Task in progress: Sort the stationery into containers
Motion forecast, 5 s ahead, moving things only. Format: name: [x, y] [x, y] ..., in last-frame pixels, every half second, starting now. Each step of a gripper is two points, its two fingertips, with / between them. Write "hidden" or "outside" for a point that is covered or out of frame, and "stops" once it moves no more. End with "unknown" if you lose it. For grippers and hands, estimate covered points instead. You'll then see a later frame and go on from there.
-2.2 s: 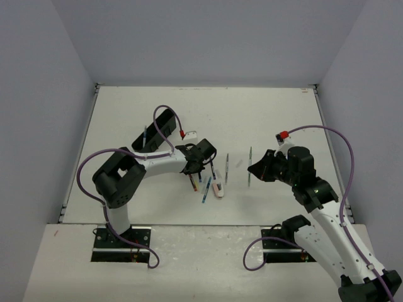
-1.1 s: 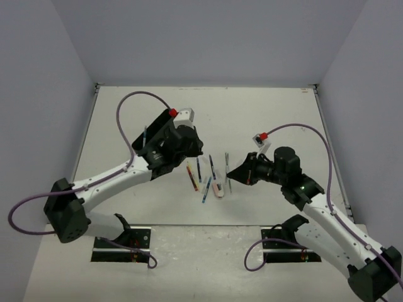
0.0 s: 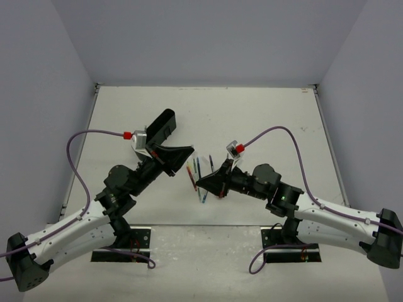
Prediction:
green pen: [197, 181] [197, 179] [198, 177] [198, 178] [198, 179] [199, 179] [199, 179] [198, 176] [197, 168] [196, 166] [193, 159]
clear pen cap: [193, 148] [193, 149] [194, 150] [194, 149] [194, 149] [194, 149] [195, 150] [193, 149] [191, 147] [190, 146] [187, 141]
robot's right gripper: [196, 182]/[197, 181] [196, 180]/[197, 179] [197, 178]/[197, 177] [197, 180]/[197, 179] [198, 179]/[198, 179] [198, 180]/[198, 179] [198, 179]/[199, 179] [198, 176]/[199, 175] [196, 169]/[197, 168] [196, 167]/[196, 166] [194, 162]/[195, 161]

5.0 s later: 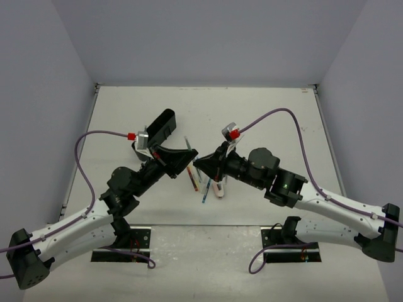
green pen: [193, 159] [194, 163] [194, 166] [196, 168] [197, 169] [197, 169] [198, 169] [198, 168] [195, 162] [184, 154] [172, 146]
clear pen cap: [186, 141] [189, 145] [190, 148] hidden hidden [191, 152] [191, 152] hidden hidden hidden hidden
robot's left gripper: [196, 150]/[196, 150] [197, 155]/[197, 155] [191, 144]/[200, 158] [193, 142]/[197, 148] [197, 146]/[200, 150] [197, 147]/[200, 151] [198, 148]/[200, 151] [200, 151]/[201, 152] [196, 144]/[196, 145] [196, 144]/[197, 145] [177, 130]/[178, 130]
robot's right gripper: [194, 162]/[195, 161] [183, 172]/[187, 166] [183, 171]/[184, 170] [185, 176]/[185, 174] [186, 176]/[187, 175] [187, 178]/[188, 176] [187, 178]/[188, 177] [189, 178]/[190, 177] [186, 168]/[187, 167] [188, 171]/[189, 170] [191, 165]/[202, 154]

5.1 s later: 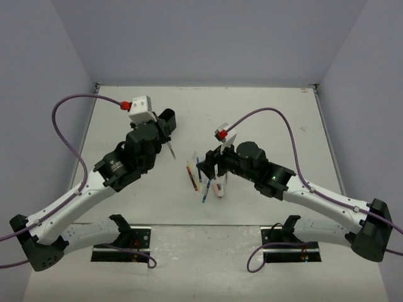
green pen: [169, 143] hidden hidden hidden hidden [145, 136] stops
grey-purple pen: [227, 169] [227, 169] [227, 169] [227, 169] [227, 169] [227, 169] [226, 169] [226, 161] [231, 150] [240, 145] [245, 145]
robot's left gripper: [161, 120]/[162, 120] [128, 106]/[129, 105] [130, 120]/[131, 119] [124, 109]/[145, 102] [115, 142]/[139, 138] [120, 153]/[143, 150] [123, 153]/[146, 151] [123, 153]/[147, 152] [129, 155]/[152, 153] [178, 161]/[197, 165] [204, 169]/[207, 170]
robot's right gripper: [198, 164]/[209, 154] [211, 160]/[224, 152] [211, 160]/[224, 152] [210, 161]/[223, 154] [218, 155]/[232, 153] [223, 162]/[230, 162] [224, 169]/[228, 169] [225, 169]/[226, 169] [234, 142]/[234, 141] [241, 150]/[242, 150] [245, 146]/[246, 146]

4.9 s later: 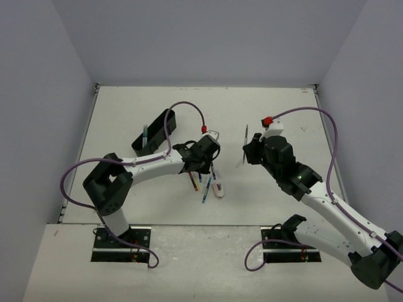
grey-purple pen: [245, 145] [244, 145] [244, 146] [243, 146] [229, 159] [197, 187] [197, 183] [197, 179] [200, 181] stops
clear pen cap: [205, 180] [205, 180] [205, 180] [205, 180] [198, 143] [190, 155] [191, 155] [192, 155] [192, 153] stops
robot's left gripper: [203, 167]/[206, 169] [205, 174]/[208, 176] [205, 175]/[209, 177] [207, 176]/[207, 176] [195, 137]/[195, 137] [189, 149]/[189, 149] [191, 151]/[191, 151] [192, 150]/[192, 150] [190, 147]/[190, 147] [194, 147]/[194, 147] [194, 147]/[194, 147]
robot's right gripper: [245, 146]/[246, 146] [244, 147]/[245, 147] [244, 148]/[244, 148] [243, 148]/[244, 148] [227, 163]/[227, 163] [197, 189]/[197, 189] [196, 181]/[196, 180] [197, 180]/[198, 179] [199, 182]/[199, 182] stops

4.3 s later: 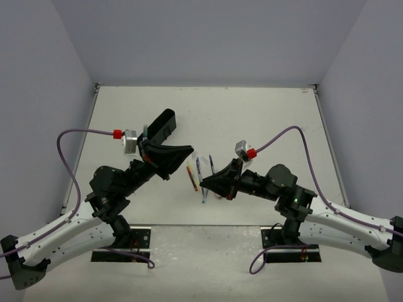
grey-purple pen: [201, 181] [201, 180] [201, 180] [201, 180] [201, 177] [201, 174] [200, 168] [199, 167] [199, 168] [201, 170] [204, 172]
robot's left gripper: [192, 147]/[192, 147] [194, 147]/[194, 147] [195, 147]/[195, 147] [194, 146]/[194, 146] [195, 146]/[195, 146] [195, 147]/[195, 147] [195, 146]/[196, 148] [200, 152]/[200, 152] [201, 156]/[201, 156] [198, 142]/[201, 150] [206, 146]/[206, 148]
robot's right gripper: [200, 182]/[201, 181] [200, 182]/[201, 181] [201, 182]/[201, 181] [201, 181]/[201, 180] [201, 178]/[201, 177] [201, 177]/[201, 176] [201, 170]/[201, 170] [198, 168]/[199, 168] [190, 175]/[190, 174] [191, 177]/[192, 176] [194, 178]/[194, 176]

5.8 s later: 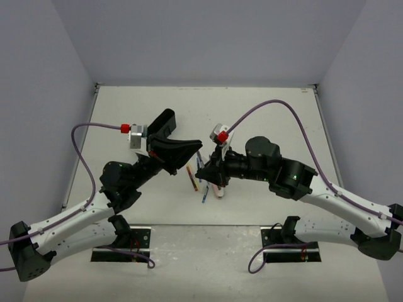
grey-purple pen: [203, 167] [212, 168] hidden hidden hidden hidden [149, 138] stops
clear pen cap: [197, 150] [205, 151] hidden hidden hidden hidden [151, 134] stops
robot's left gripper: [204, 146]/[204, 146] [208, 145]/[209, 145] [212, 146]/[213, 146] [193, 131]/[193, 131] [141, 102]/[141, 102] [137, 113]/[137, 113] [122, 116]/[145, 109] [114, 137]/[138, 132] [128, 151]/[151, 150] [130, 151]/[153, 151] [135, 152]/[157, 153]
robot's right gripper: [196, 171]/[197, 170] [204, 171]/[205, 169] [207, 169]/[209, 167] [207, 164]/[215, 154] [217, 159]/[227, 151] [217, 159]/[227, 150] [212, 159]/[226, 150] [205, 158]/[226, 154] [206, 176]/[217, 177] [209, 177]/[216, 178] [221, 169]/[226, 169]

